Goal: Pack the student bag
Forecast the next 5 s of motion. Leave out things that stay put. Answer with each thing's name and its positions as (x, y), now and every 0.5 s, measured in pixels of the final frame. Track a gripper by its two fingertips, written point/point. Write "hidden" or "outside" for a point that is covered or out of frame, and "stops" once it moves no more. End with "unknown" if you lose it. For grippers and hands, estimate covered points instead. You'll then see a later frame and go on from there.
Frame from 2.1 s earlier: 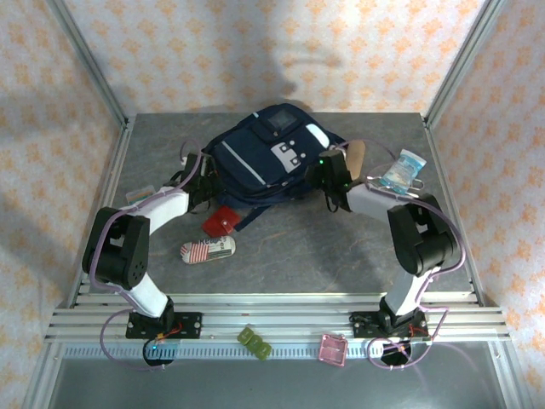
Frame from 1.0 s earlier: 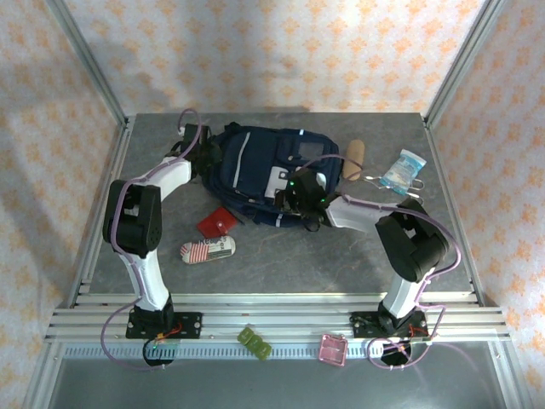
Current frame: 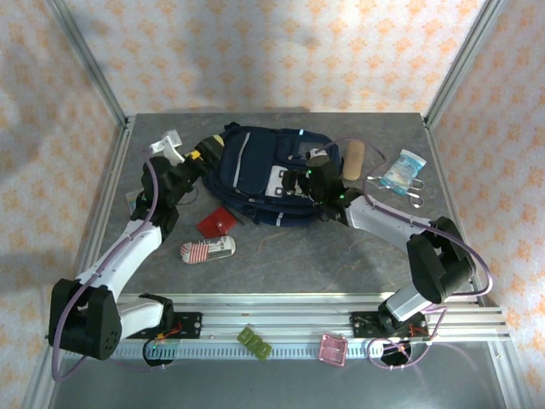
left gripper: (223, 146)/(215, 135) (253, 172)/(247, 158) (270, 191)/(265, 178) (267, 197)/(263, 190) (266, 199)/(262, 195) (262, 199)/(259, 196) stops
right gripper: (284, 175)/(284, 188) (290, 177)/(290, 189) (294, 181)/(294, 192) (294, 187)/(295, 195) stops

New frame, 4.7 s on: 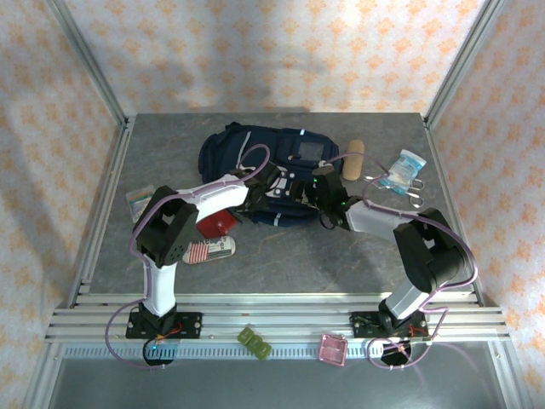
navy blue backpack: (269, 175) (269, 175) (269, 175) (269, 175) (270, 175) (274, 173) (275, 170) (257, 159) (266, 158) stops
left gripper: (261, 200)/(258, 197) (259, 202)/(255, 198) (257, 203)/(254, 199) (257, 203)/(253, 199) (258, 203)/(255, 199) (263, 201)/(260, 198) (252, 198)/(249, 195) (254, 201)/(251, 198) (276, 200)/(273, 196) (278, 201)/(276, 197) (271, 203)/(268, 199)
right gripper: (292, 189)/(293, 194) (292, 189)/(292, 194) (291, 189)/(292, 194) (291, 189)/(292, 195) (287, 192)/(288, 197) (278, 200)/(279, 205) (288, 190)/(290, 194) (288, 163)/(290, 167) (297, 171)/(299, 178) (291, 184)/(293, 199) (287, 186)/(282, 195)

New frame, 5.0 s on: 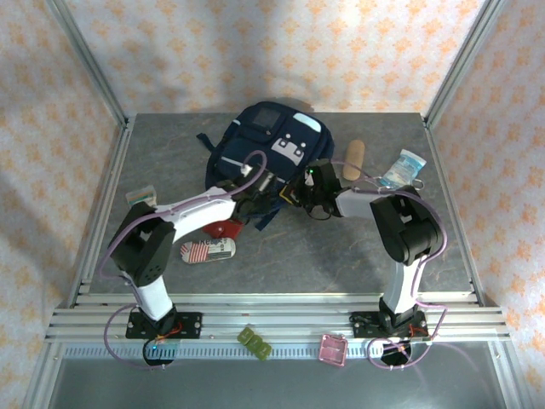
navy blue backpack: (267, 158) (264, 161) (256, 165) (254, 165) (254, 165) (254, 165) (254, 165) (252, 164) (251, 164) (252, 161) (255, 159)
left gripper: (271, 203)/(268, 199) (248, 203)/(246, 199) (265, 203)/(263, 200) (272, 207)/(270, 204) (275, 211)/(272, 207) (277, 212)/(274, 209) (278, 214)/(276, 210) (237, 210)/(234, 206) (230, 203)/(227, 199) (217, 189)/(215, 185) (223, 189)/(220, 181)
right gripper: (287, 186)/(282, 195) (296, 176)/(292, 184) (302, 164)/(304, 171) (295, 174)/(295, 182) (287, 187)/(284, 195) (287, 188)/(284, 196) (287, 189)/(285, 196) (284, 188)/(279, 195) (282, 187)/(278, 193) (287, 178)/(283, 185) (293, 170)/(289, 177)

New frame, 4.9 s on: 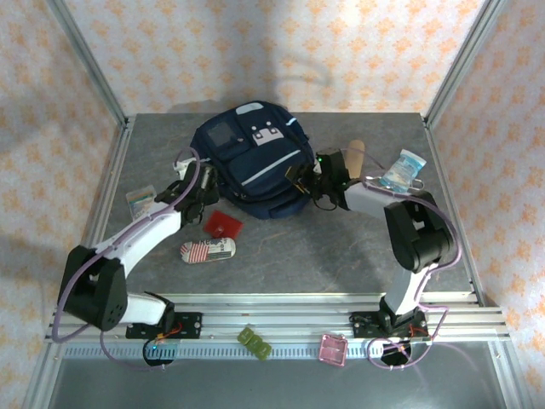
tan glasses case: (353, 159) (353, 159) (353, 159) (353, 159) (353, 159) (353, 159) (353, 159) (353, 159) (351, 159) (336, 153) (293, 168)
left gripper: (218, 189)/(215, 181) (241, 188)/(237, 180) (265, 187)/(258, 180) (288, 187)/(279, 179) (284, 189)/(280, 186) (277, 167)/(274, 164) (272, 156)/(269, 153) (269, 153)/(266, 150) (268, 153)/(264, 149) stops
right gripper: (290, 169)/(287, 176) (302, 173)/(299, 180) (313, 177)/(310, 185) (324, 181)/(322, 190) (324, 183)/(321, 192) (324, 183)/(321, 192) (328, 164)/(325, 173) (332, 152)/(338, 162) (334, 160)/(352, 167) (323, 159)/(343, 164) (284, 175)/(301, 179)

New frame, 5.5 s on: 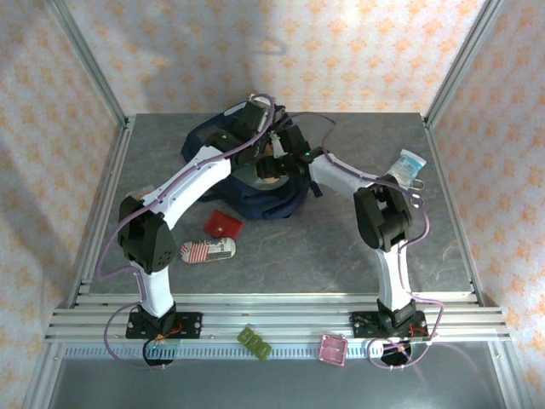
tan glasses case: (267, 162) (262, 168) (258, 171) hidden hidden hidden hidden hidden hidden hidden hidden
left gripper: (260, 148)/(256, 145) (259, 150)/(255, 146) (259, 151)/(255, 148) (260, 153)/(257, 149) (262, 154)/(259, 150) (264, 155)/(260, 151) (262, 167)/(255, 161) (237, 202)/(227, 192) (215, 231)/(207, 217) (203, 248)/(201, 229) (200, 254)/(197, 237)
right gripper: (257, 167)/(276, 171) (260, 173)/(268, 181) (261, 174)/(264, 184) (259, 166)/(263, 175) (261, 164)/(264, 173) (267, 171)/(266, 181) (282, 187)/(281, 200) (285, 197)/(285, 211) stops

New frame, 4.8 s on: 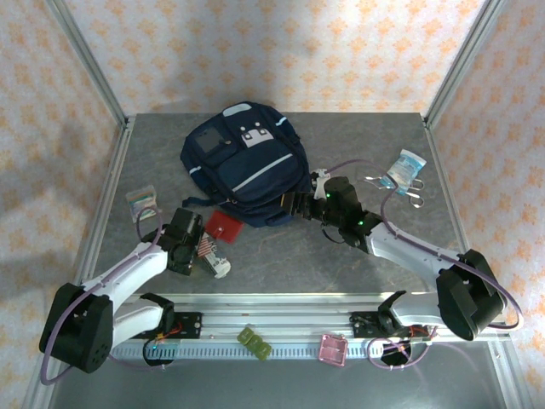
flag and newsprint patterned case: (211, 255) (207, 257) (205, 258) (215, 243) (237, 206) (264, 185) (286, 177) (325, 170) (329, 175) stops
left gripper: (197, 258)/(198, 236) (206, 248)/(196, 238) (214, 241)/(195, 242) (221, 228)/(203, 237) (240, 190)/(225, 204) (264, 167)/(247, 186) (277, 160)/(259, 186) (286, 166)/(279, 175) (287, 183)/(279, 179) (281, 194)/(275, 188) (276, 189)/(273, 185)
right gripper: (284, 195)/(283, 209) (284, 195)/(283, 209) (285, 195)/(284, 209) (283, 197)/(282, 211) (274, 200)/(276, 216) (271, 199)/(277, 211) (284, 194)/(297, 192) (318, 188)/(336, 184) (322, 193)/(340, 188) stops

